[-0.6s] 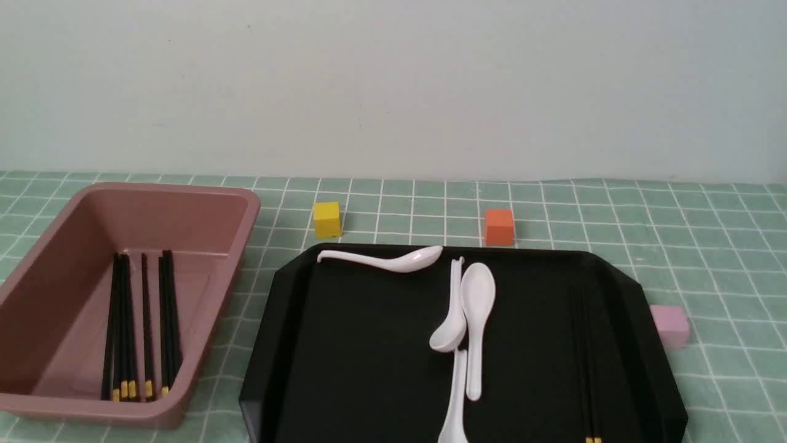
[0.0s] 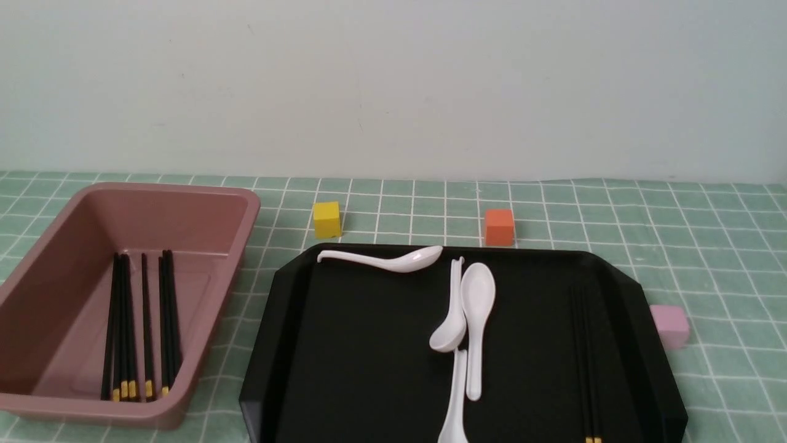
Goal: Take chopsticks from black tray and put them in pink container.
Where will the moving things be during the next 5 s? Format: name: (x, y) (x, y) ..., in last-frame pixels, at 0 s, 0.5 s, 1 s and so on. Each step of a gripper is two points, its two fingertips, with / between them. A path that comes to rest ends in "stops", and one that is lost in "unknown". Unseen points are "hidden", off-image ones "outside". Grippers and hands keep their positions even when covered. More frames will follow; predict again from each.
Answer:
black chopsticks with gold bands: (587, 365) (587, 365) (587, 365) (587, 365) (587, 365) (587, 365) (587, 365) (585, 365) (562, 329) (357, 221) (198, 212)
robot's right gripper: outside outside outside outside outside (674, 385)/(677, 386) (595, 355)/(613, 356) (575, 369)/(613, 373) (591, 368)/(606, 369) (381, 177)/(396, 181) (148, 220)/(165, 219)

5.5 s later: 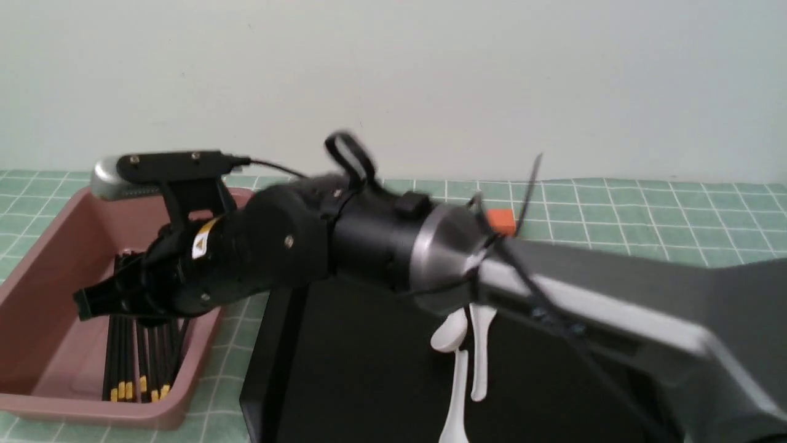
robot's right gripper: (144, 254)/(172, 249) (407, 133)/(408, 133) (751, 258)/(753, 257) (663, 398)/(664, 395) outside/(648, 441) outside/(668, 442) outside outside outside stops

